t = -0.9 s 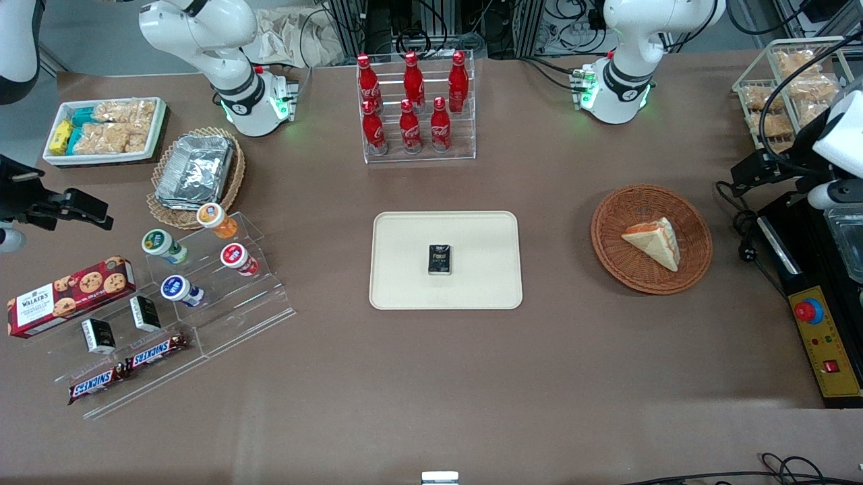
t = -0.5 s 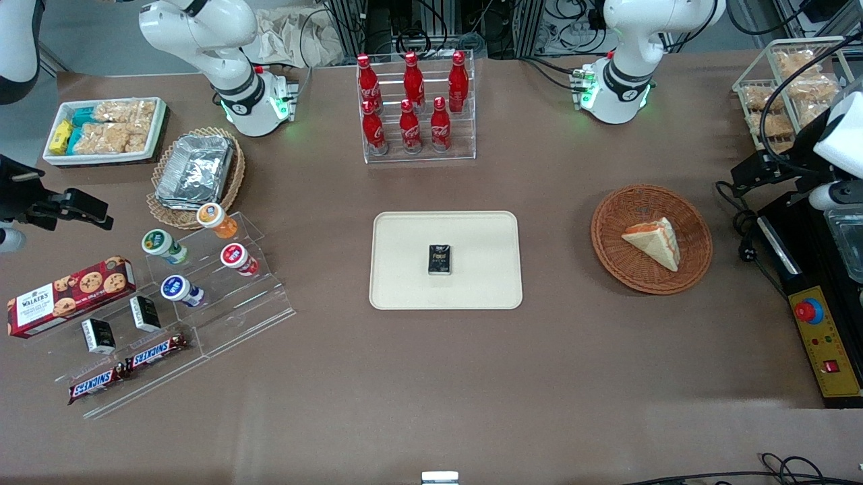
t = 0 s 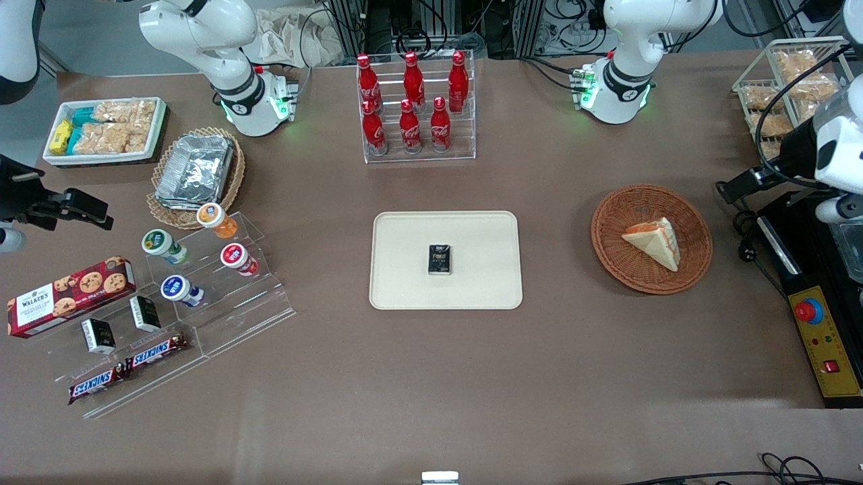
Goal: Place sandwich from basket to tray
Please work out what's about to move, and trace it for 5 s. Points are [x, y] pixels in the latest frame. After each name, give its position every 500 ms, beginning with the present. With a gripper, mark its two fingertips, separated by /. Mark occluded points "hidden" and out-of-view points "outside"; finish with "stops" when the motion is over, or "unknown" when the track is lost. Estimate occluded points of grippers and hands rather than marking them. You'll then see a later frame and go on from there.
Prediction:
triangular sandwich: [654, 241] [654, 241] [654, 241] [654, 241] [654, 241] [654, 241] [664, 234] [682, 220] [700, 207] [643, 219] [557, 242]
gripper: [726, 201]/[773, 181] [694, 217]/[728, 191] [674, 228]/[701, 201] [662, 236]/[682, 210] [654, 240]/[673, 214] [649, 242]/[663, 223] [652, 243]/[660, 233] [684, 227]/[691, 220] [706, 202]/[717, 196] [604, 192]/[617, 190] [537, 219]/[549, 218]

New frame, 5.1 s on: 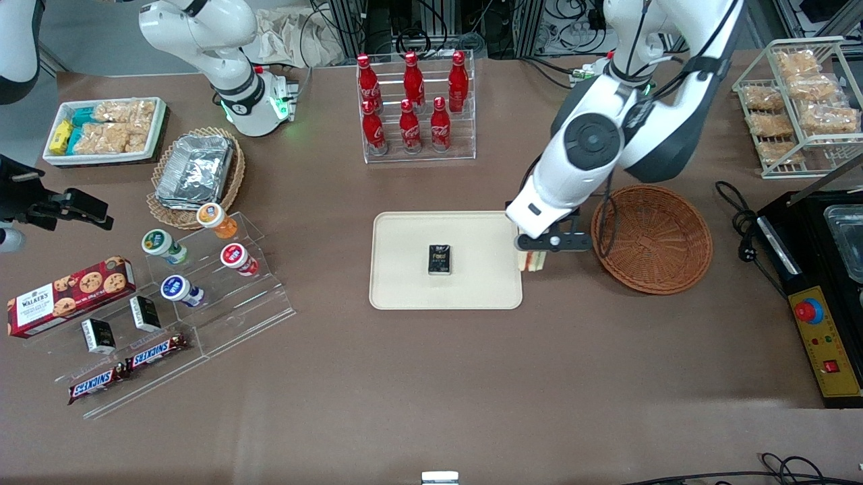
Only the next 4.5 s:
triangular sandwich: [533, 248] [510, 260] [505, 262] [501, 263] stops
gripper: [525, 224]/[537, 223] [507, 239]/[518, 240] [498, 247]/[508, 248] [495, 249]/[504, 250] [489, 252]/[512, 254] [483, 255]/[518, 258] [503, 269]/[546, 264] [581, 252]/[629, 239] [673, 199]/[729, 197] [700, 186]/[758, 190]

